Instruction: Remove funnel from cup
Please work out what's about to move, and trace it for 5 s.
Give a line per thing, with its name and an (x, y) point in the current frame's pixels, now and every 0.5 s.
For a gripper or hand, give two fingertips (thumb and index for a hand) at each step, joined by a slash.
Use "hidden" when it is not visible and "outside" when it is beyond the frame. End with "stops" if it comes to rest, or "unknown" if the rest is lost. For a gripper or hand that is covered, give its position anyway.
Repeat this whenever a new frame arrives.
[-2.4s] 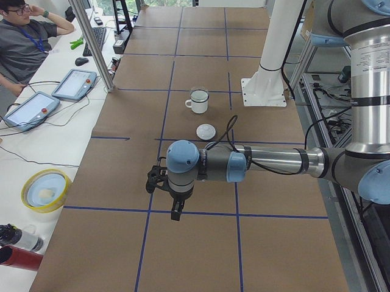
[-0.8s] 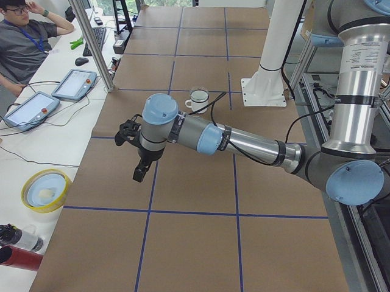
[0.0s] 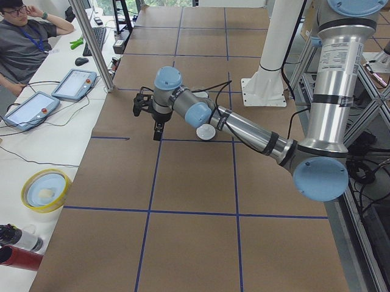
clear glass funnel: (199, 94) (199, 94) (199, 94) (199, 94) (199, 94) (199, 93) (199, 93) (183, 92) (165, 90) (148, 90) (142, 104)
black robot gripper: (157, 141)/(158, 138) (170, 119)/(171, 117) (183, 98)/(184, 95) (192, 89)/(192, 87) (195, 91)/(195, 89) (197, 89)/(197, 87) (198, 87)/(198, 85) (181, 84)/(181, 82) (161, 81)/(161, 80) (143, 81)/(143, 79) (137, 95)/(138, 93)

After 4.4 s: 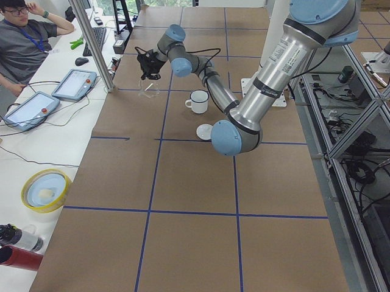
clear glass funnel: (149, 89) (143, 102) (137, 116) (133, 127) stops
black robot gripper: (143, 79)/(144, 77) (138, 93)/(138, 91) (132, 107)/(133, 105) (130, 117)/(131, 115) (140, 113)/(140, 111) (154, 111)/(155, 109) (181, 114)/(182, 111) (196, 119)/(196, 116) (203, 127)/(203, 124) (209, 133)/(210, 130) (208, 132)/(209, 129)
human hand on the right: (29, 12)/(26, 6) (29, 12)/(26, 6) (29, 12)/(26, 6) (29, 12)/(26, 6) (29, 12)/(26, 6) (29, 12)/(26, 6) (29, 12)/(26, 7) (30, 14)/(27, 8) (32, 16)/(30, 11) (34, 19)/(32, 15) (39, 31)/(39, 31)

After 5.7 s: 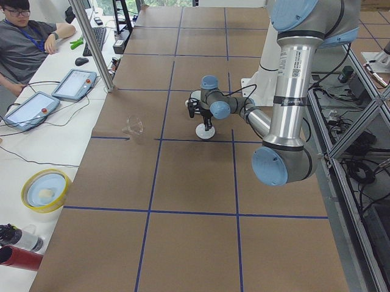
white round lid: (205, 131) (203, 115) (200, 99) (197, 91) (193, 90) (194, 91) (195, 92) (197, 93) stops
black robot gripper: (207, 131)/(207, 128) (204, 114)/(205, 112) (202, 98)/(202, 96) (199, 89)/(199, 87) (195, 88)/(196, 86) (196, 90)/(196, 88) (197, 91)/(197, 89) (198, 92)/(198, 90) (200, 93)/(200, 91) (200, 95)/(200, 92) (191, 100)/(191, 97)
human hand on the right: (46, 47)/(48, 53) (45, 44)/(47, 50) (43, 41)/(46, 46) (43, 39)/(45, 44) (43, 39)/(45, 44) (43, 39)/(45, 45) (43, 39)/(46, 45) (43, 41)/(46, 47) (43, 43)/(46, 50) (43, 45)/(45, 52) (42, 41)/(43, 46)

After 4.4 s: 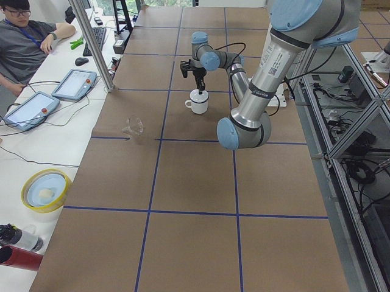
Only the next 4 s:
black robot gripper: (200, 94)/(200, 92) (192, 99)/(192, 97) (183, 104)/(184, 102) (175, 109)/(175, 107) (163, 161)/(163, 158) (162, 197)/(163, 193) (170, 217)/(171, 213) (171, 222)/(172, 218) (167, 217)/(168, 213)
human hand on the right: (43, 46)/(46, 52) (42, 42)/(44, 47) (42, 38)/(41, 41) (41, 34)/(39, 36) (41, 31)/(39, 34) stops

